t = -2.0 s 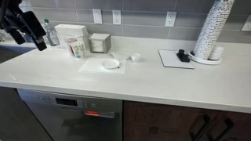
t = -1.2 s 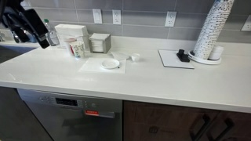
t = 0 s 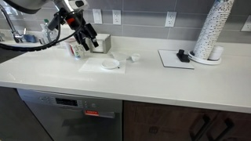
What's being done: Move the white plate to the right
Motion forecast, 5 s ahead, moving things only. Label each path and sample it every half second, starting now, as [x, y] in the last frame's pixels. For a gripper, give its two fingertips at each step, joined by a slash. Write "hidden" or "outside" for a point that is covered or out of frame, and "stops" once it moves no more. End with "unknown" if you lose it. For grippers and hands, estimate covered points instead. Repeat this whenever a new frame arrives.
gripper: [98, 46]/[89, 50] [102, 51]/[95, 54] [103, 52]/[97, 55] [102, 53]/[95, 58] [103, 52]/[97, 61] [105, 55]/[98, 63] [107, 53]/[99, 61] [110, 54]/[101, 62] [112, 56]/[104, 64] [112, 58]/[106, 63] [110, 62]/[107, 64]

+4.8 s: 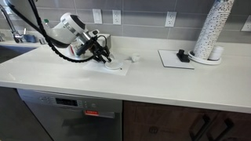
small white plate: [114, 65] [115, 64] [115, 64] [113, 60] [117, 56] [124, 53] [131, 51] [136, 50] [146, 54] [148, 57] [150, 60]
gripper: [111, 61]/[107, 64] [110, 62]/[109, 63] [109, 61]/[109, 62] [107, 57]/[106, 58] [110, 54]/[110, 54] [122, 49]/[121, 50] [126, 49]/[126, 49] [129, 49]/[128, 49] [138, 52]/[137, 53] [140, 57]/[139, 57] [143, 59]/[142, 59]

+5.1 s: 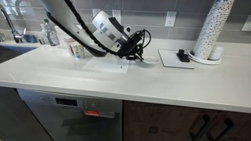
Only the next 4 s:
gripper: [143, 60]/[142, 60] [144, 62]/[144, 63] [145, 62]/[145, 62] [145, 63]/[144, 64] [145, 62]/[143, 64] [147, 59]/[139, 65] [143, 58]/[132, 64] [134, 57]/[120, 59] [125, 54]/[111, 54]

